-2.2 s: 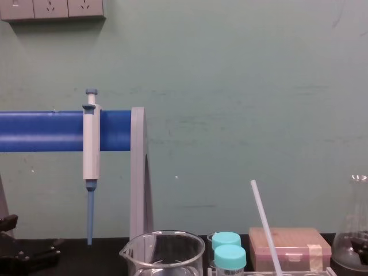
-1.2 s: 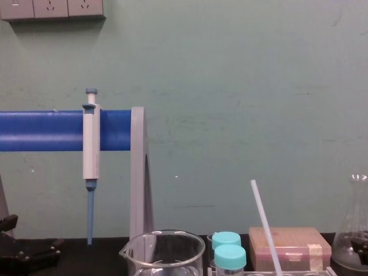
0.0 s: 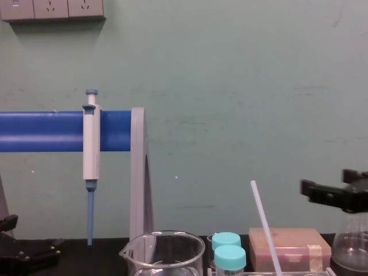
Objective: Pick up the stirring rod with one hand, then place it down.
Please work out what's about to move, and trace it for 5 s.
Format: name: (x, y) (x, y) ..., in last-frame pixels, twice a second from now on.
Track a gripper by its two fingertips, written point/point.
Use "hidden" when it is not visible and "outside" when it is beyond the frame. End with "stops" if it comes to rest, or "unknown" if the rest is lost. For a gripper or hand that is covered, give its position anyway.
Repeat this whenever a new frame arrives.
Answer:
white translucent stirring rod: (274, 256) (274, 256) (274, 256) (274, 256) (274, 256) (274, 256) (274, 248) (273, 234) (282, 194) (309, 137) (331, 130)
right black gripper: (303, 187)/(345, 175) (252, 199)/(292, 196) (239, 210)/(279, 207) (242, 212)/(273, 209) (248, 212)/(268, 210) (254, 212)/(264, 210) (258, 203)/(264, 202) (259, 190)/(267, 188) (270, 151)/(278, 149) (301, 95)/(309, 93) (323, 88)/(331, 86)

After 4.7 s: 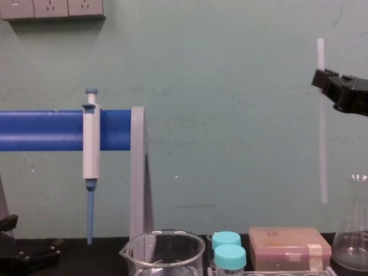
white translucent stirring rod: (323, 121) (336, 137) (335, 139) (336, 140) (337, 140) (338, 140) (338, 140) (325, 156) (303, 177) (286, 191) (281, 196)
right black gripper: (316, 78)/(324, 76) (327, 95)/(336, 93) (326, 97)/(335, 94) (327, 97)/(335, 95) (328, 98)/(336, 95) (329, 98)/(338, 95) (328, 98)/(337, 95) (315, 113)/(324, 111) (293, 134)/(301, 132) (277, 147)/(285, 144) (274, 152)/(282, 149)

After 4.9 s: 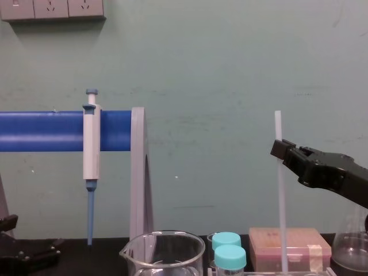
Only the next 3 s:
white translucent stirring rod: (282, 192) (280, 211) (281, 228) (283, 244) (281, 246) (275, 253) (274, 255)
right black gripper: (274, 148)/(283, 145) (272, 166)/(281, 164) (271, 184)/(280, 182) (272, 200)/(280, 198) (269, 203)/(280, 200) (261, 203)/(285, 199) (275, 182)/(312, 178)

